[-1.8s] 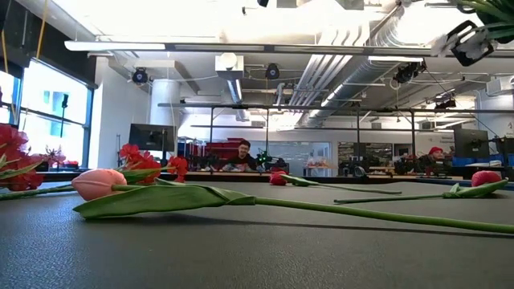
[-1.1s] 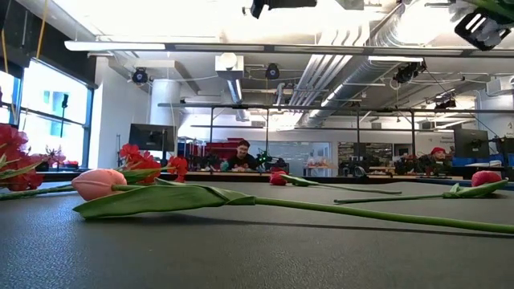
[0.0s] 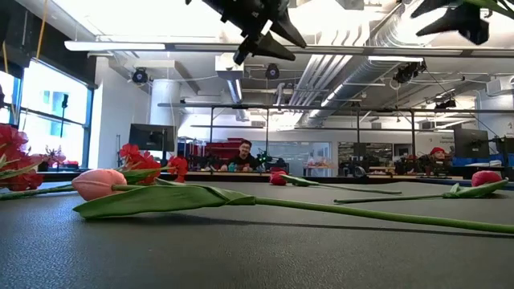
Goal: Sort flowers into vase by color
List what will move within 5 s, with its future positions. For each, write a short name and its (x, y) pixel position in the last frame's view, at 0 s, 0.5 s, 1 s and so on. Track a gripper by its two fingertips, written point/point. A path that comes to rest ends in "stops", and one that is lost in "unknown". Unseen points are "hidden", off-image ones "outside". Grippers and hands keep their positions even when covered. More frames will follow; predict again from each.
red tulip: (318, 184) (318, 184) (318, 184) (318, 184) (318, 181) (318, 140) (359, 41) (438, 15) (474, 16) hidden hidden
left gripper: (295, 59)/(306, 47) (284, 59)/(293, 48) (274, 59)/(281, 49) (263, 62)/(269, 53) (255, 73)/(261, 66) (256, 72)/(262, 65) (278, 41)/(283, 35) (304, 5)/(305, 1) outside (320, 0)/(318, 0) (325, 0)/(323, 0)
right gripper: (410, 17)/(416, 35) (377, 71)/(386, 84) (344, 125)/(355, 133) (318, 171)/(330, 175) (316, 182)/(326, 183) (317, 143)/(321, 144) (352, 42)/(355, 44) (409, 4)/(412, 6) (418, 2)/(419, 3) outside outside

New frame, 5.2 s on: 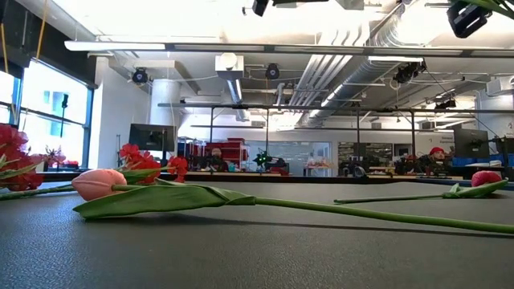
left gripper: (328, 1)/(326, 0) (328, 1)/(325, 0) (327, 2)/(324, 0) (323, 8)/(324, 3) (353, 51)/(368, 37) (384, 148)/(402, 140) (389, 184)/(410, 180) (399, 201)/(405, 196) (373, 134)/(377, 131) (347, 68)/(350, 65) (328, 6)/(330, 4)

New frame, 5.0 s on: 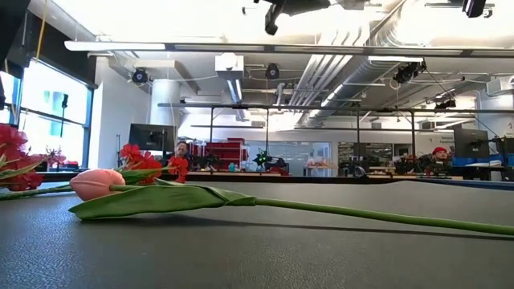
left gripper: (328, 6)/(330, 4) outside outside (348, 9)/(350, 7) (352, 3)/(353, 1) (352, 0)/(352, 0) (351, 2)/(352, 1) (351, 3)/(352, 1) (350, 5)/(351, 2) (348, 10)/(349, 7) (347, 11)/(349, 8)

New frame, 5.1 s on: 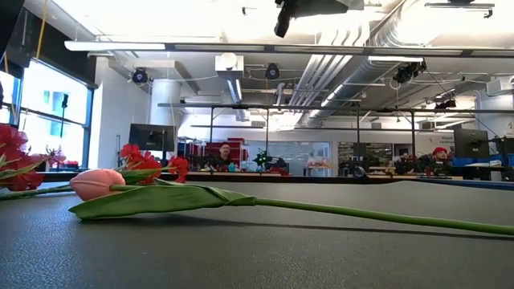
left gripper: (347, 11)/(349, 8) (347, 11)/(349, 8) (347, 11)/(349, 8) (347, 11)/(349, 8) (347, 11)/(349, 8) outside outside (228, 33)/(242, 22) outside (25, 145)/(48, 147) (5, 171)/(20, 173)

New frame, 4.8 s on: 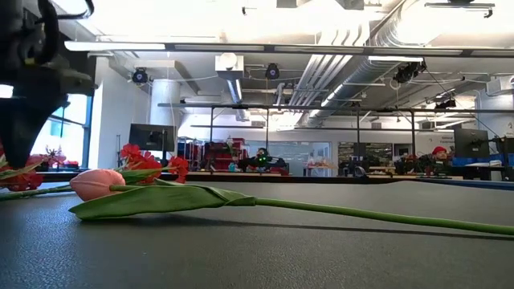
red blossom sprig: (13, 162) (25, 164) (57, 140) (95, 104) hidden hidden hidden hidden hidden hidden hidden
left gripper: (0, 167)/(18, 169) (12, 178)/(23, 178) (49, 149)/(55, 148) (93, 96)/(99, 94) outside outside outside outside outside outside outside

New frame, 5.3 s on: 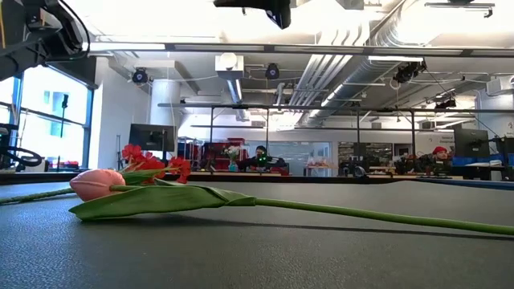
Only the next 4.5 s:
right gripper: (214, 2)/(215, 6) (218, 11)/(219, 15) (220, 16)/(222, 20) (220, 15)/(222, 19) (219, 14)/(221, 18) (219, 14)/(221, 18) (218, 14)/(221, 18) (219, 14)/(221, 18) (181, 39)/(208, 80) (168, 102)/(189, 131)

